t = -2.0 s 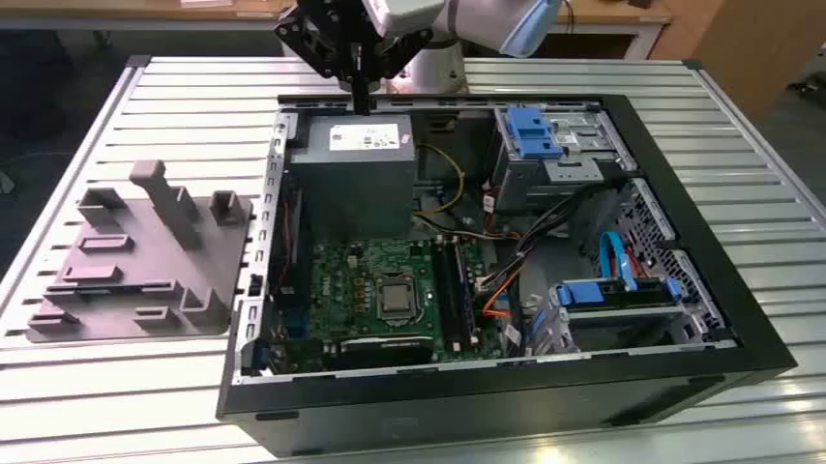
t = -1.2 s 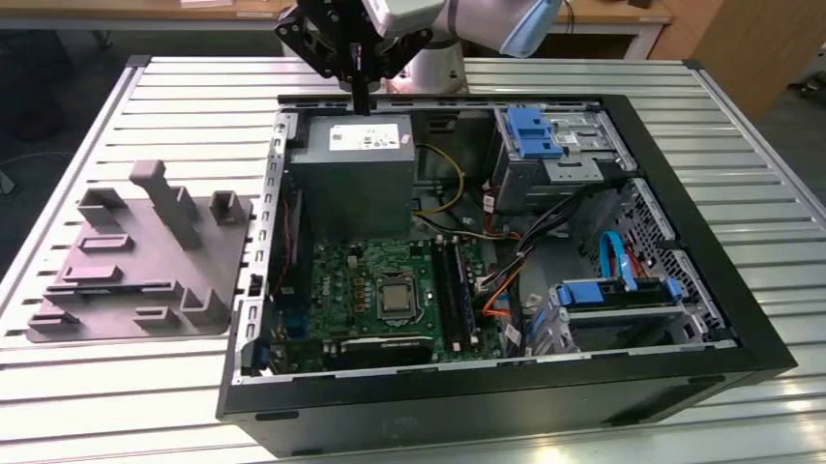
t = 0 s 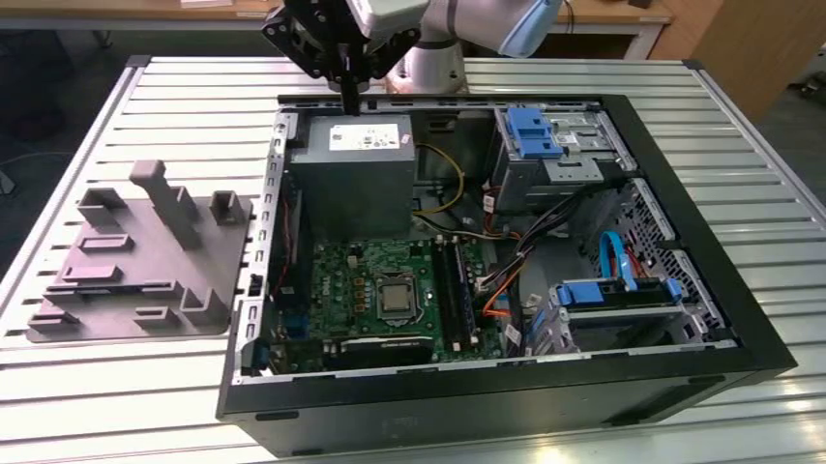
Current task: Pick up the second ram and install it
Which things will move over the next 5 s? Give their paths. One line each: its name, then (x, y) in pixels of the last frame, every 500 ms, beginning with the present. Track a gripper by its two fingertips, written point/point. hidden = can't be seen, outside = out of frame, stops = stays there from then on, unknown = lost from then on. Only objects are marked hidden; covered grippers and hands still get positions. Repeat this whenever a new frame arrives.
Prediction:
gripper: (357, 120)/(356, 120) (347, 120)/(347, 120) (339, 121)/(339, 121) (330, 121)/(330, 121) (321, 121)/(321, 121) (310, 121)/(310, 121) (298, 122)/(298, 122) (286, 122)/(286, 122) (274, 123)/(274, 123) (257, 124)/(256, 124) (235, 126)/(234, 126)

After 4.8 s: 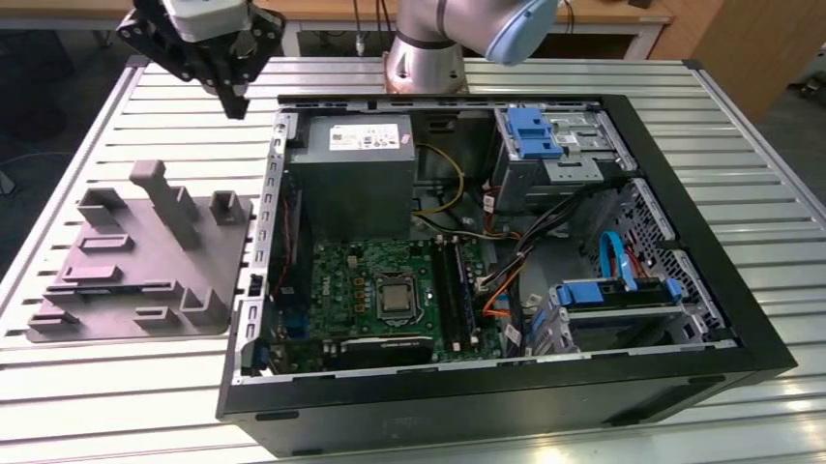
gripper: (243, 125)/(243, 125) (222, 127)/(222, 127) (202, 128)/(202, 128) (183, 129)/(183, 129) (165, 130)/(165, 130) (148, 131)/(148, 131) (130, 133)/(130, 133) (112, 134)/(112, 134) (96, 135)/(96, 135) (88, 138)/(87, 138) (83, 141)/(83, 141)

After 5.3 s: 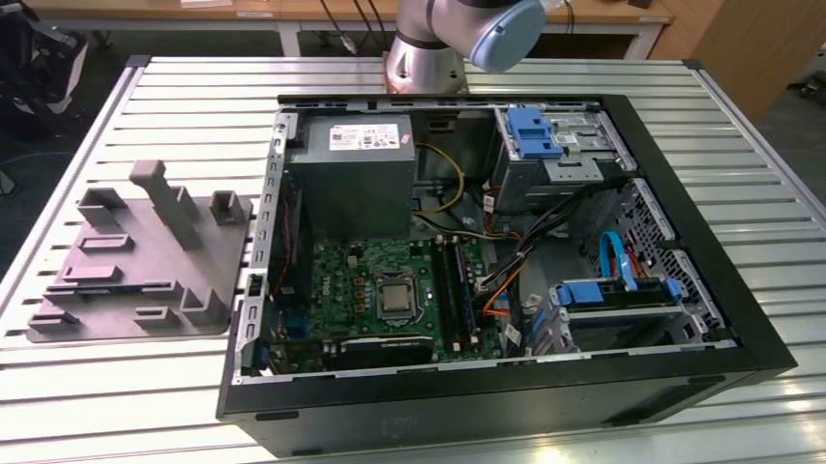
gripper: (82, 145)/(82, 145) (80, 152)/(80, 152) (78, 160)/(78, 160) (77, 168)/(77, 168) (75, 176)/(75, 176) (74, 183)/(74, 183) (74, 190)/(74, 190) (73, 198)/(73, 198) (72, 206)/(72, 206) (72, 214)/(72, 214) (73, 222)/(72, 222)

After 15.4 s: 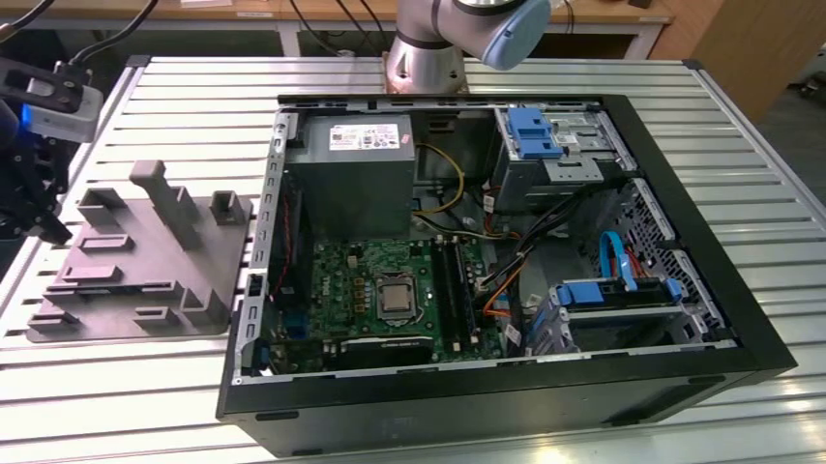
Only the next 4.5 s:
gripper: (75, 251)/(75, 251) (75, 252)/(75, 252) (76, 253)/(76, 253) (78, 253)/(78, 254) (79, 254)/(79, 254) (86, 257)/(86, 257) (91, 261)/(91, 261) (93, 263)/(93, 263) (95, 265)/(95, 266) (97, 268)/(97, 269)

